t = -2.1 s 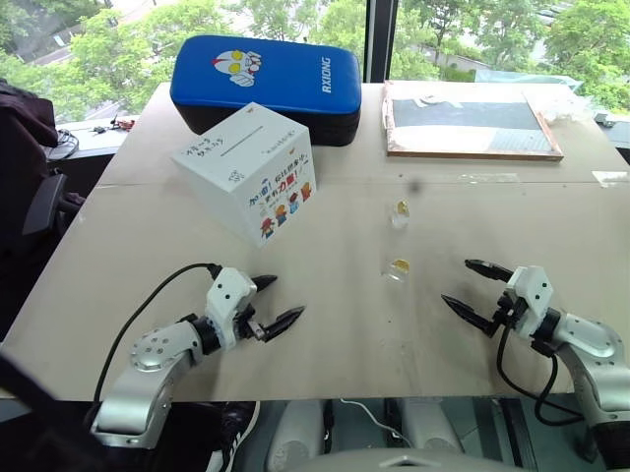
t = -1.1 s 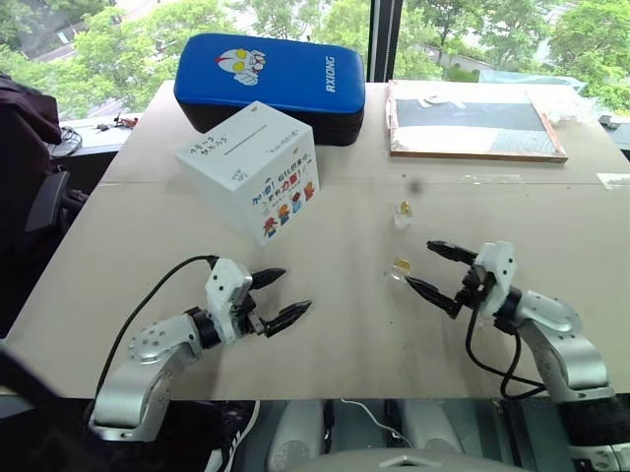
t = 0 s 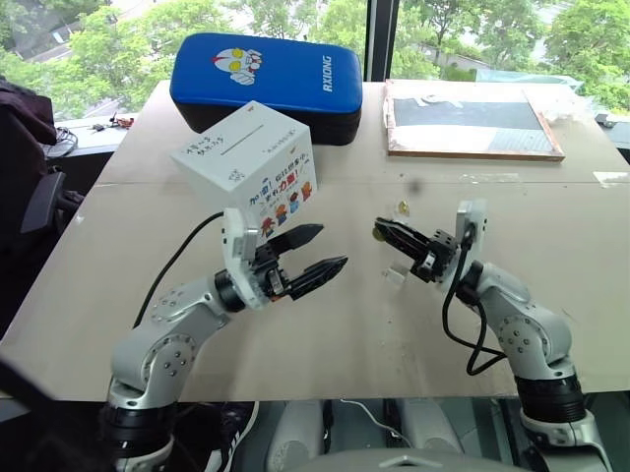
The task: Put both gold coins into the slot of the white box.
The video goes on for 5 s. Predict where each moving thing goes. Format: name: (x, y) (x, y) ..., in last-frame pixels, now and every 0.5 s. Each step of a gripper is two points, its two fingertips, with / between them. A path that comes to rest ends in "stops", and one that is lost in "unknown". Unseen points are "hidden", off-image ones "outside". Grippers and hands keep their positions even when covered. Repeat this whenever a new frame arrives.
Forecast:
gold coin: (380, 233) (356, 217) (354, 217) (336, 192) (267, 121) (233, 130) (236, 131) (232, 131) (231, 131) hidden hidden
left gripper: (324, 226)/(348, 258) (342, 211)/(358, 231) (348, 218)/(350, 222) (332, 190)/(335, 194) (260, 122)/(262, 126) (228, 129)/(230, 133) (233, 135)/(235, 139) (230, 135)/(232, 139) (230, 135)/(234, 141) (229, 131)/(247, 147) (234, 122)/(260, 152)
right gripper: (377, 219)/(374, 224) (355, 199)/(352, 204) (353, 198)/(350, 204) (364, 188)/(353, 199) (391, 175)/(374, 195) (380, 162)/(362, 194) (379, 166)/(359, 198) (379, 166)/(358, 198) (378, 165)/(357, 197) (380, 166)/(359, 196) (392, 173)/(368, 197)

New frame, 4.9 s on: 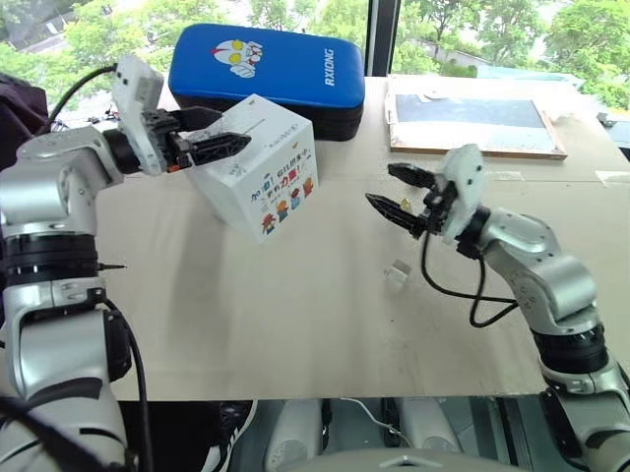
gold coin: (407, 206) hidden hidden hidden (376, 92) (369, 95) (362, 97) (361, 88) (361, 90) (356, 93) (348, 94)
left gripper: (222, 114)/(252, 139) (280, 154)/(293, 205) (274, 193)/(290, 238) (316, 150)/(335, 180) (350, 92)/(359, 88) (353, 89)/(360, 86) (356, 87)/(361, 84) (356, 88)/(360, 86) (355, 92)/(360, 90) (350, 93)/(355, 92) (342, 92)/(346, 94)
right gripper: (388, 168)/(365, 195) (407, 192)/(380, 206) (405, 199)/(400, 203) (393, 152)/(388, 156) (381, 78)/(376, 82) (373, 79)/(368, 84) (364, 81)/(360, 86) (366, 72)/(361, 75) (367, 75)/(362, 78) (367, 89)/(357, 90) (366, 108)/(349, 108)

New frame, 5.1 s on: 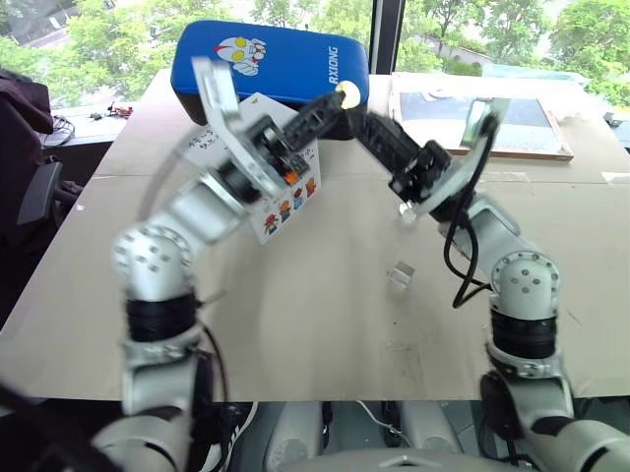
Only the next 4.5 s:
gold coin: (346, 94) (267, 104) (247, 126) (241, 130) (233, 128) (231, 128) (232, 130) (230, 131) hidden hidden
left gripper: (341, 91)/(345, 94) (266, 100)/(269, 104) (245, 123)/(248, 127) (240, 130)/(242, 133) (235, 133)/(237, 136) (233, 133)/(235, 137) (234, 135)/(236, 139) (232, 135)/(234, 139) (216, 123)/(247, 148) (282, 160)/(306, 193)
right gripper: (366, 112)/(348, 112) (365, 139)/(339, 172) (362, 140)/(335, 185) (362, 142)/(335, 185) (362, 143)/(335, 185) (361, 142)/(334, 184) (360, 142)/(333, 184) (359, 141)/(332, 183) (359, 141)/(332, 183) (419, 193)/(395, 229)

